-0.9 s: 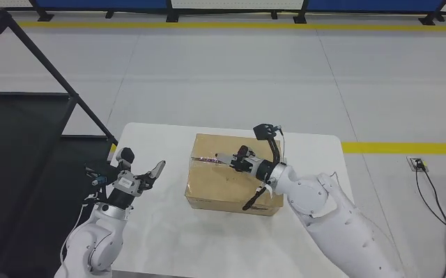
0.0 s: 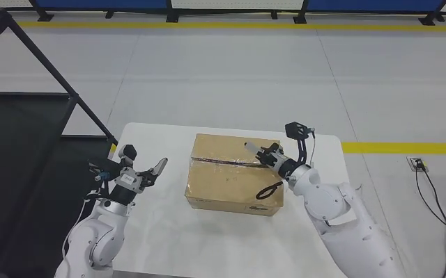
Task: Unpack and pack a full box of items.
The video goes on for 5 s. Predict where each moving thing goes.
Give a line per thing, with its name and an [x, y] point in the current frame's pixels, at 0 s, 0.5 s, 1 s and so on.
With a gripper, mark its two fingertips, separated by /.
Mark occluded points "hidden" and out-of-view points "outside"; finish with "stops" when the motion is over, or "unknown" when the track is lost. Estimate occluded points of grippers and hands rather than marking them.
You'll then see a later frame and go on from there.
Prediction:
robot's left gripper: [128, 145]/[169, 161] [130, 144]/[170, 160] [129, 147]/[169, 162] [122, 151]/[162, 164] [128, 148]/[168, 162] [130, 148]/[170, 163] [125, 151]/[165, 164] [129, 149]/[168, 163] [120, 152]/[160, 164] [114, 157]/[153, 166] [109, 161]/[149, 169]
robot's right gripper: [244, 144]/[271, 148] [267, 139]/[291, 150] [252, 130]/[265, 143] [246, 122]/[265, 143] [257, 138]/[276, 157] [256, 132]/[271, 149] [245, 141]/[263, 158] [248, 149]/[264, 166] [243, 142]/[254, 162] [230, 144]/[243, 164] [213, 147]/[228, 163]

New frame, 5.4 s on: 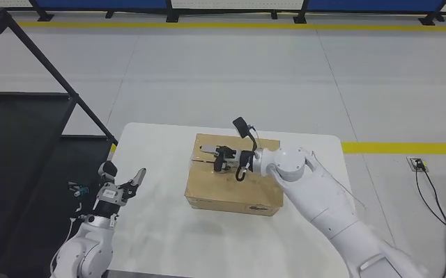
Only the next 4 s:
robot's left gripper: [108, 163]/[147, 171] [111, 164]/[149, 172] [110, 165]/[148, 173] [111, 164]/[149, 171] [118, 160]/[156, 169] [125, 156]/[162, 167] [127, 156]/[164, 167] stops
robot's right gripper: [201, 146]/[216, 163] [193, 153]/[205, 163] [190, 163]/[191, 163] [197, 159]/[197, 159] [215, 158]/[215, 158] [240, 161]/[240, 162] [264, 161]/[264, 161] [280, 164]/[280, 164] [311, 157]/[311, 157]

